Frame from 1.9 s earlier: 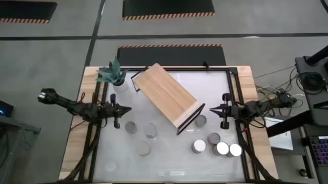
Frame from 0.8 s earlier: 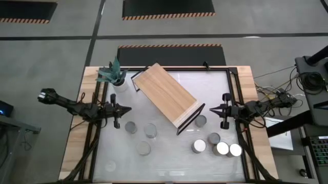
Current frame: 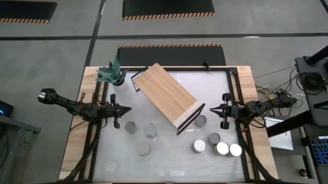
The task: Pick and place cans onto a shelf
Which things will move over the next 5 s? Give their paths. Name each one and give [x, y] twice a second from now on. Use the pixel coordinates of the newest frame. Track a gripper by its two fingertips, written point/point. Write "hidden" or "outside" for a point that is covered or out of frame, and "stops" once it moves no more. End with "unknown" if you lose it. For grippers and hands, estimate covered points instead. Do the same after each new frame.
robot's left gripper: [131, 108]/[131, 108] [131, 108]/[131, 108] [127, 103]/[127, 103] [132, 103]/[132, 103] [132, 124]/[132, 124] [130, 127]/[131, 128] [125, 125]/[134, 129] [125, 123]/[134, 128] [126, 123]/[133, 128] [129, 108]/[136, 115] [136, 88]/[143, 95]
robot's right gripper: [208, 111]/[208, 110] [208, 110]/[208, 110] [214, 104]/[214, 104] [212, 99]/[212, 99] [210, 95]/[210, 95] [209, 96]/[209, 96] stops

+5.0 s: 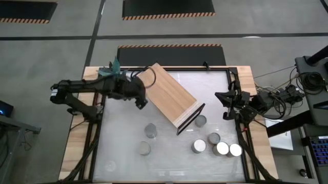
robot's left gripper: [136, 88]/[143, 95] [140, 77]/[147, 84] [140, 77]/[146, 84] [139, 77]/[146, 85] [140, 75]/[147, 83] [155, 83]/[159, 95] [156, 103]/[157, 116] [140, 96]/[143, 108] [135, 94]/[138, 106] stops
robot's right gripper: [208, 97]/[208, 97] [208, 97]/[208, 97] [208, 97]/[208, 97] [208, 97]/[208, 97] [208, 97]/[208, 97] [208, 97]/[208, 97] [202, 109]/[202, 109] [204, 126]/[204, 126] [212, 124]/[212, 124] [201, 124]/[208, 118] [199, 124]/[207, 116]

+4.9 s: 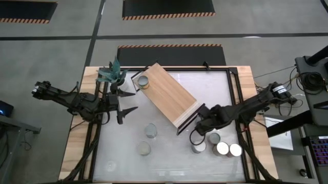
can with green label: [200, 121] [200, 121] [200, 121] [201, 121] [204, 122] [200, 125] [183, 115] [166, 89] [160, 75] [157, 74] [155, 75]
robot's left gripper: [135, 95]/[138, 106] [135, 95]/[138, 106] [135, 95]/[138, 106] [135, 95]/[138, 106] [135, 95]/[138, 106] [135, 95]/[137, 106] [127, 88]/[131, 100] stops
robot's right gripper: [199, 124]/[208, 115] [198, 125]/[206, 117] [198, 125]/[205, 117] [199, 125]/[205, 118] [205, 123]/[211, 117] [202, 130]/[206, 122] [182, 119]/[186, 110] [164, 88]/[169, 80] [159, 75]/[164, 67] [155, 75]/[159, 67] [155, 77]/[158, 69]

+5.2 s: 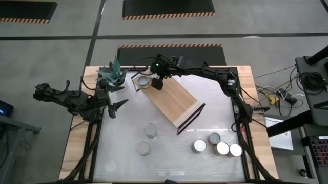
robot's right gripper: [154, 79]/[158, 69] [155, 77]/[160, 67] [163, 77]/[165, 72] [161, 71]/[162, 68] [162, 74]/[163, 73] [160, 71]/[161, 70] [163, 90]/[163, 89] [176, 126]/[176, 124] [206, 129]/[206, 129] [213, 135]/[213, 135] [216, 135]/[216, 134]

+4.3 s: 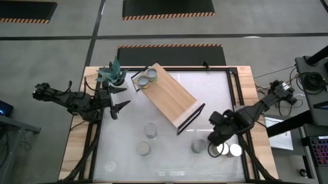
can with red label: hidden hidden hidden [213, 141] [213, 142] [210, 145] [212, 141] [212, 133] [198, 110] [183, 86] [174, 83]
robot's right gripper: [214, 130]/[214, 130] [215, 135]/[215, 135] [213, 130]/[213, 130] [214, 131]/[216, 129] [211, 136]/[220, 129] [210, 137]/[219, 130] [211, 137]/[218, 131] [218, 122]/[226, 116] [210, 98]/[218, 93] [182, 89]/[188, 81] [169, 86]/[174, 78]

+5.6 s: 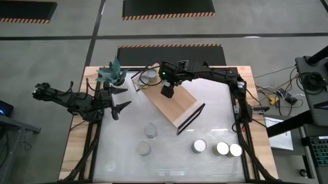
can with red label: [168, 82] [167, 83] hidden [164, 76] [163, 74] [161, 71] [159, 69] stops
robot's left gripper: [128, 90]/[131, 101] [128, 90]/[132, 101] [128, 90]/[132, 101] [128, 91]/[132, 101] [129, 91]/[133, 102] [129, 91]/[133, 102] [129, 91]/[133, 102] [129, 91]/[133, 102] [132, 94]/[134, 105] [136, 99]/[138, 110] [134, 98]/[136, 108]
robot's right gripper: [166, 87]/[171, 78] [170, 88]/[174, 79] [169, 91]/[169, 90] [170, 79]/[170, 79] [169, 81]/[169, 80] [168, 76]/[168, 76] [165, 72]/[165, 72] [164, 72]/[164, 72] [165, 104]/[165, 104] [180, 137]/[180, 137] [195, 151]/[196, 150]

